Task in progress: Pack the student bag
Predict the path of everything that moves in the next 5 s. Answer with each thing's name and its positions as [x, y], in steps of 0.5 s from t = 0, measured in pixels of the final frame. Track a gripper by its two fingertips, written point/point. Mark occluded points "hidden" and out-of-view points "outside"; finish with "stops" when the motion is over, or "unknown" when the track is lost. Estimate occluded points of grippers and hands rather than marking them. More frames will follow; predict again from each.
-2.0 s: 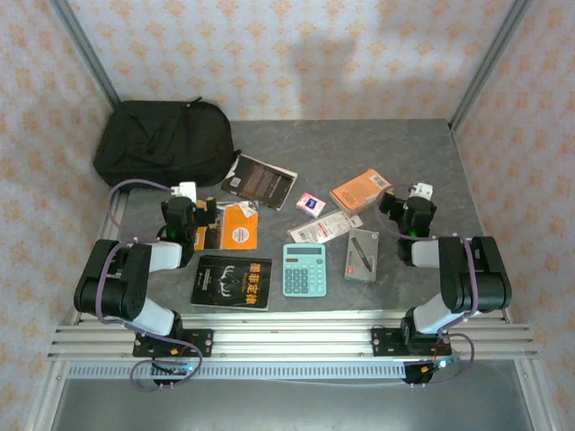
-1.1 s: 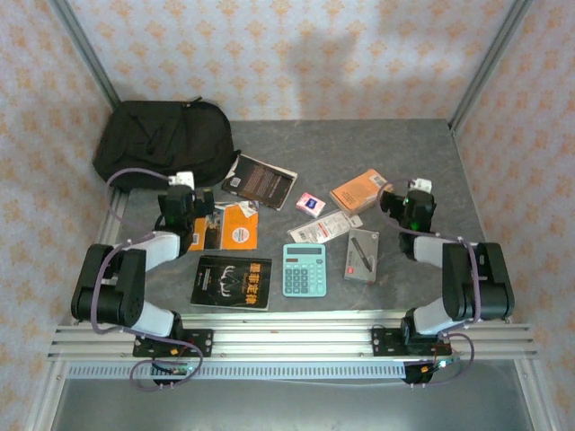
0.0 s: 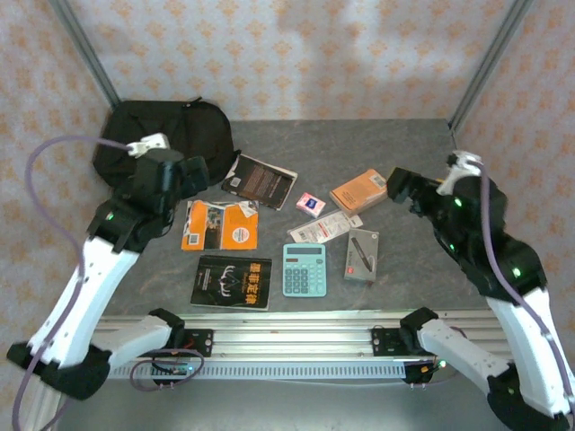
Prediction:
black backpack: [165, 144] [165, 144] [165, 144] [165, 144] [165, 144] [184, 137] [216, 126] [249, 159] [261, 177] [260, 173] [289, 168]
robot's left gripper: [153, 175]/[193, 163] [180, 196]/[213, 180] [164, 175]/[191, 153] [186, 155]/[210, 138] [217, 150]/[238, 149] [214, 137]/[214, 137] [245, 124]/[245, 124] [274, 180]/[274, 180] [262, 207]/[262, 207] [256, 205]/[256, 205] [254, 189]/[254, 189]
robot's right gripper: [396, 170]/[433, 181] [343, 232]/[377, 240] [331, 226]/[366, 233] [339, 201]/[375, 210] [343, 205]/[372, 209] [347, 209]/[362, 211] [360, 207]/[376, 207] [374, 197]/[394, 202] [335, 155]/[359, 176] [303, 155]/[312, 165] [316, 117]/[317, 118]

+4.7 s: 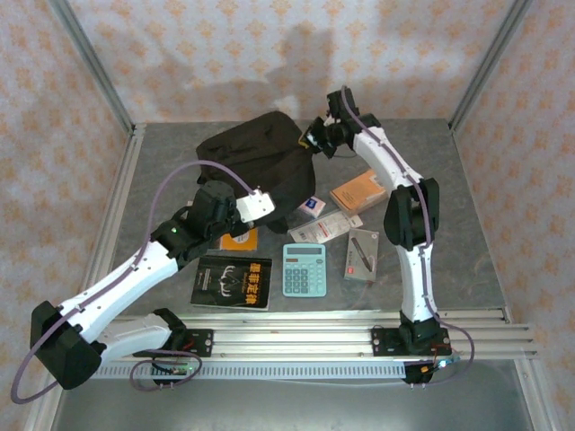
black backpack: [260, 168] [308, 168] [322, 178] [312, 194] [305, 207] stops
robot's left gripper: [254, 200]/[254, 200] [257, 181]/[257, 182] [258, 160]/[263, 166] [221, 155]/[241, 162] [200, 159]/[217, 157] [294, 215]/[312, 215] [321, 225]/[339, 225] [320, 233]/[337, 233] [327, 233]/[335, 233] [326, 230]/[326, 230] [326, 223]/[326, 223]
robot's right gripper: [302, 144]/[302, 144] [348, 134]/[349, 134] [359, 165]/[359, 166] [325, 191]/[348, 213] [333, 200]/[354, 210] [357, 223]/[368, 232] [390, 220]/[396, 230] [391, 231]/[397, 240] [390, 235]/[395, 242] [381, 229]/[387, 239] [359, 219]/[371, 238]

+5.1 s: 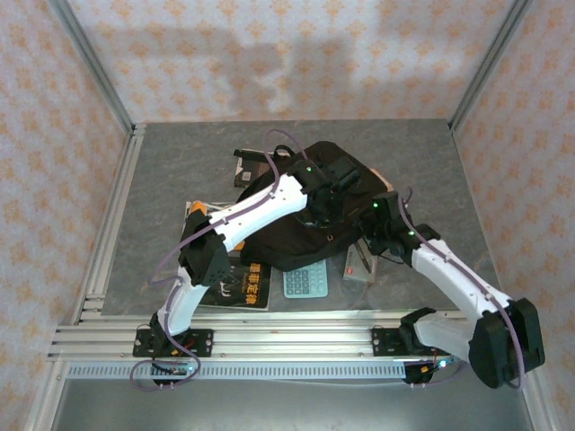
black backpack: [309, 207] [310, 202] [312, 197] [318, 193] [324, 190] [329, 189] [332, 189] [334, 190] [334, 182] [332, 180] [334, 185]
robot's left gripper: [326, 222]/[326, 222] [315, 224]/[315, 224] [284, 217]/[284, 217] [247, 211]/[247, 211] [294, 200]/[294, 200] [313, 199]/[313, 199] [314, 202]/[314, 202] [274, 202]/[274, 202] [264, 190]/[264, 190] [262, 179]/[262, 179] [293, 198]/[293, 198]
robot's right gripper: [355, 219]/[366, 237] [357, 220]/[357, 220] [357, 209]/[357, 209] [359, 195]/[359, 195] [371, 177]/[386, 193] [368, 201]/[381, 225] [353, 218]/[354, 219] [360, 224]/[360, 224] [355, 205]/[356, 206] [354, 201]/[354, 201] [373, 194]/[385, 202]

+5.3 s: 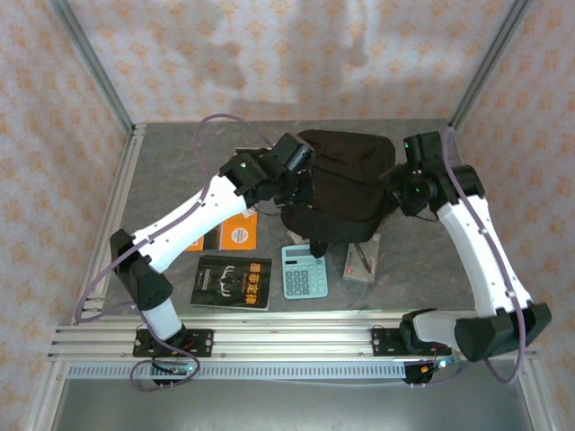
black backpack: [340, 188] [341, 188] [342, 189] [343, 189] [342, 187] [341, 184] [341, 181] [338, 179] [333, 180] [327, 181] [326, 181]
robot's left gripper: [310, 192]/[310, 192] [324, 194]/[324, 194] [320, 194]/[320, 194] [304, 198]/[304, 198] [283, 186]/[283, 186] [277, 172]/[277, 172] [278, 150]/[278, 150] [257, 141]/[269, 135] [247, 170]/[261, 161] [260, 185]/[274, 177] [282, 193]/[297, 189]
robot's right gripper: [388, 183]/[400, 200] [363, 208]/[369, 230] [359, 219]/[362, 231] [364, 230]/[364, 230] [361, 229]/[361, 229] [364, 226]/[364, 226] [364, 228]/[364, 228] [357, 225]/[357, 225] [314, 224]/[316, 227] [314, 204]/[333, 216] [351, 208]/[372, 219]

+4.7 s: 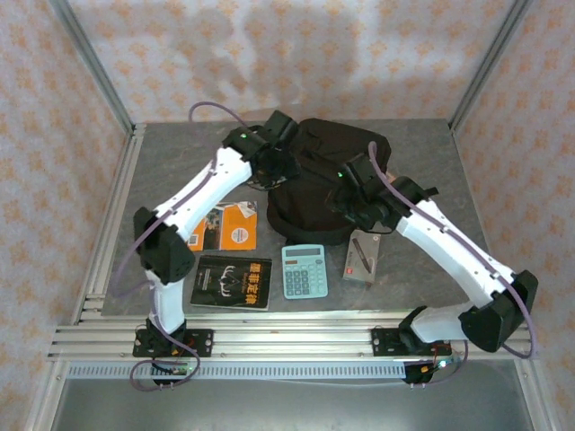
robot's left gripper: [277, 181]/[292, 175] [281, 201]/[296, 197] [274, 212]/[289, 209] [283, 203]/[283, 203] [273, 175]/[273, 175] [271, 168]/[271, 168] [280, 160]/[280, 160] [280, 162]/[280, 162] [280, 161]/[280, 161] [259, 159]/[277, 155] [274, 195]/[287, 202]
robot's right gripper: [335, 202]/[355, 213] [357, 214]/[377, 225] [360, 220]/[381, 231] [359, 222]/[374, 230] [359, 214]/[370, 220] [348, 189]/[370, 208] [315, 181]/[342, 171] [291, 203]/[310, 175] [303, 181]/[306, 178] [335, 146]/[335, 146] [353, 137]/[353, 137]

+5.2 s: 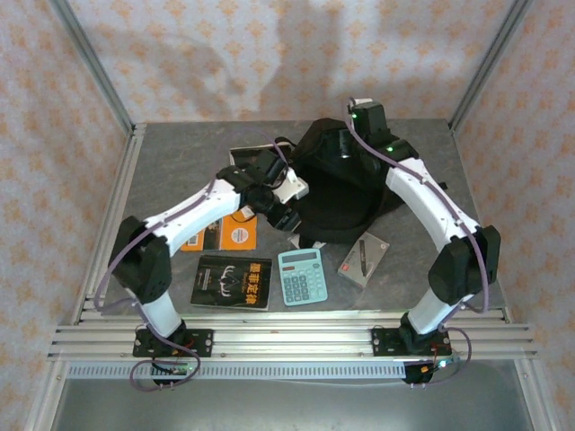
black backpack: [341, 184] [342, 184] [342, 184] [342, 184] [342, 184] [342, 184] [342, 184] [342, 179] [345, 164] [335, 180] [332, 179]
teal calculator: [303, 277] [303, 283] [303, 286] [303, 286] [303, 286] [311, 283] [305, 269] [289, 230] [278, 173] [285, 151] [302, 168]
robot's left gripper: [286, 214]/[295, 223] [294, 244]/[301, 252] [291, 243]/[299, 251] [292, 242]/[302, 252] [295, 253]/[304, 263] [299, 263]/[302, 266] [296, 250]/[297, 251] [267, 229]/[268, 229] [246, 184]/[247, 184] [252, 147]/[253, 147] [278, 165]/[279, 164]
robot's right gripper: [351, 135]/[351, 135] [350, 131]/[351, 131] [351, 131]/[351, 131] [350, 133]/[350, 133] [350, 134]/[350, 134] [350, 135]/[350, 135] [351, 135]/[351, 135] [359, 124]/[359, 124] [363, 99]/[363, 99] [351, 122]/[351, 122] [349, 123]/[349, 123]

